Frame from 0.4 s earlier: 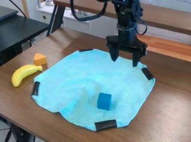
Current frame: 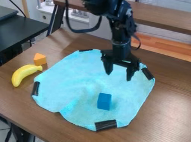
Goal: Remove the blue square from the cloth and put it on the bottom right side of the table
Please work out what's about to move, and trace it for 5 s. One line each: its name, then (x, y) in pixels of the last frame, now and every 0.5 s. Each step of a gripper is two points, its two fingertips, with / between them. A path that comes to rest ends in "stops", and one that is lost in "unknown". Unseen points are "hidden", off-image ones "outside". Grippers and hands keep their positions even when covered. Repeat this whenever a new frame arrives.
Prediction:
blue cube: (104, 101) (104, 101) (104, 101) (104, 101) (105, 102) (106, 104) (120, 101) (140, 100) (169, 119) (173, 122) (173, 122)
light blue cloth with black tape: (94, 88) (94, 88) (94, 88) (94, 88) (94, 89) (95, 91) (98, 93) (101, 95) stops
black robot gripper: (109, 75)/(129, 81) (103, 79)/(123, 86) (97, 84)/(117, 92) (97, 90)/(117, 99) (96, 97)/(117, 106) (98, 102)/(114, 111) (113, 99)/(128, 107) (132, 98)/(149, 107) (160, 115)/(177, 127) (159, 114)/(182, 128) (147, 90)/(175, 100)

